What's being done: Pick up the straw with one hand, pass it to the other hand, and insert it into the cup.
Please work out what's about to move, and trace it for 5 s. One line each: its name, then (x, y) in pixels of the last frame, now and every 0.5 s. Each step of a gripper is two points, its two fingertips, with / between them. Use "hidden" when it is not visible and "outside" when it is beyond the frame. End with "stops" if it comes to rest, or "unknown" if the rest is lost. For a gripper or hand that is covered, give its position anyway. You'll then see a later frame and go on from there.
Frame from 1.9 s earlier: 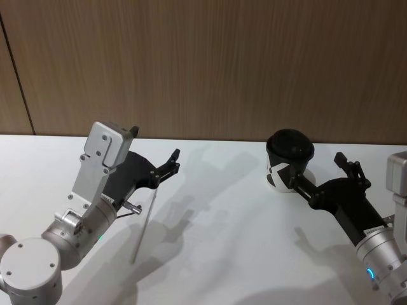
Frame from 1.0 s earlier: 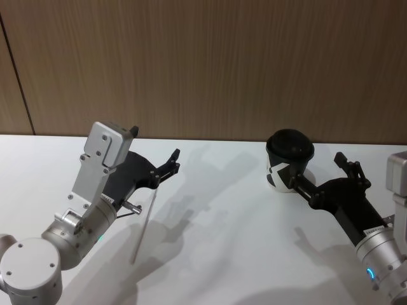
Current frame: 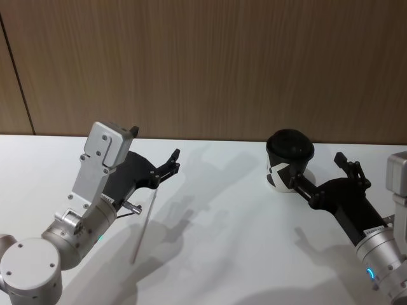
robot's left gripper: (137, 128)/(176, 151) (136, 128)/(176, 151) (130, 140)/(170, 160) (119, 158)/(159, 176) (110, 171)/(151, 187) (113, 179)/(154, 193) (115, 186)/(156, 197) (124, 195)/(163, 206) (124, 203)/(163, 215) stops

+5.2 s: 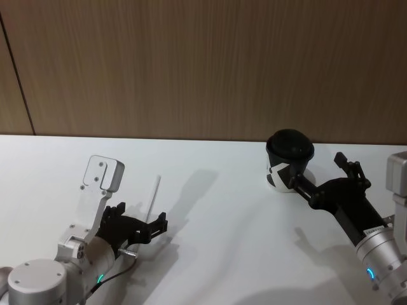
white straw: (146, 219) (146, 219) (146, 219) (146, 219) (146, 219) (146, 219) (146, 219) (147, 219) (150, 220) (152, 220) (154, 219)
robot's left gripper: (123, 204)/(162, 215) (124, 208)/(163, 220) (126, 208)/(164, 221) (126, 209)/(164, 220) (128, 212)/(166, 222) (129, 216)/(168, 225) (129, 218)/(168, 227) (131, 219)/(166, 227) (140, 221)/(158, 225) (147, 224)/(149, 225) (147, 224)/(148, 225)

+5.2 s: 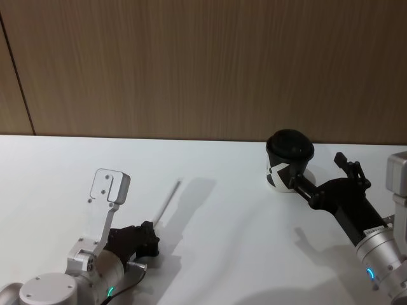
white straw: (155, 219) (162, 202) (173, 171) (192, 129) (222, 102) (229, 97) (236, 92) (242, 88) stops
robot's left gripper: (147, 224)/(148, 225) (155, 210)/(156, 210) (164, 177)/(166, 178) (182, 135)/(184, 136) (210, 108)/(212, 109) (223, 100)/(224, 101) (226, 97)/(227, 98) stops
robot's right gripper: (294, 165)/(337, 155) (294, 165)/(337, 155) (294, 165)/(337, 155) (294, 165)/(337, 155) (294, 165)/(337, 155) (294, 165)/(337, 155) (294, 165)/(337, 155) (291, 163)/(334, 152) (284, 141)/(328, 128) (286, 121)/(327, 109) (288, 107)/(321, 102)

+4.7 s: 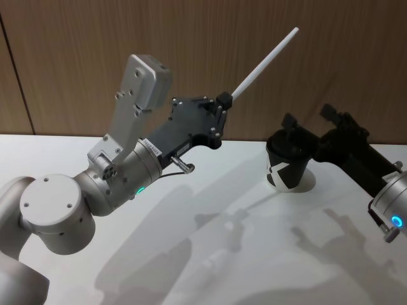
white straw: (242, 88) (242, 88) (242, 88) (242, 88) (242, 88) (242, 88) (242, 88) (242, 88) (243, 87) (248, 84) (252, 82)
robot's left gripper: (227, 96)/(229, 97) (227, 96)/(229, 97) (227, 96)/(229, 97) (227, 96)/(229, 97) (227, 96)/(229, 97) (227, 96)/(229, 97) (227, 96)/(229, 97) (227, 96)/(229, 97) (227, 96)/(229, 97) (227, 96)/(229, 97) (223, 89)/(239, 101)
robot's right gripper: (286, 117)/(324, 107) (290, 96)/(320, 95) (289, 68)/(313, 77) (275, 62)/(296, 74) (256, 60)/(278, 72) (244, 54)/(266, 66) (242, 52)/(263, 65) (247, 54)/(259, 62) (254, 59)/(256, 60) stops

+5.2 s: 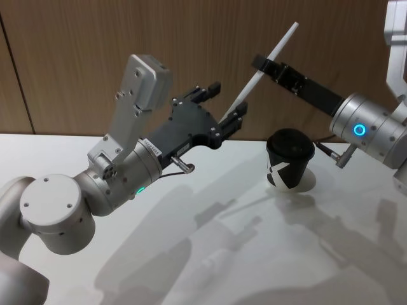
white straw: (253, 81) (260, 78) (270, 76) (291, 72) (308, 71) (314, 76) (314, 83) (313, 88) (311, 92) (309, 95) (307, 114)
robot's left gripper: (220, 85)/(243, 104) (212, 80)/(250, 110) stops
robot's right gripper: (256, 60)/(257, 60) (256, 61)/(257, 61) (267, 56)/(268, 55) (289, 49)/(291, 48) (306, 51)/(307, 51) (312, 56)/(313, 56) (310, 65)/(311, 64) (308, 71)/(309, 70) (306, 73)/(307, 72) (304, 76)/(305, 75) (294, 80)/(308, 72)

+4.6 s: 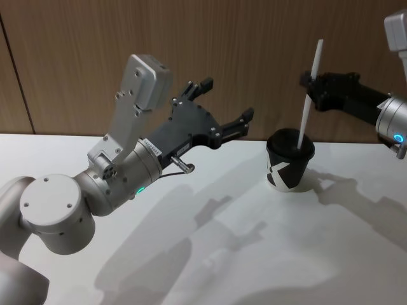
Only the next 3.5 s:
white straw: (309, 95) (307, 119) (305, 137) stops
robot's left gripper: (212, 80)/(250, 110) (212, 80)/(250, 110) (212, 80)/(250, 110) (216, 73)/(255, 102) (219, 58)/(259, 85) (219, 52)/(259, 79) (222, 54)/(262, 81) (224, 55)/(263, 82)
robot's right gripper: (302, 77)/(305, 75) (293, 81)/(309, 71) (286, 86)/(316, 68) (286, 87)/(317, 68) (287, 90)/(321, 69) (284, 93)/(318, 69) (279, 97)/(313, 71) (277, 98)/(311, 71)

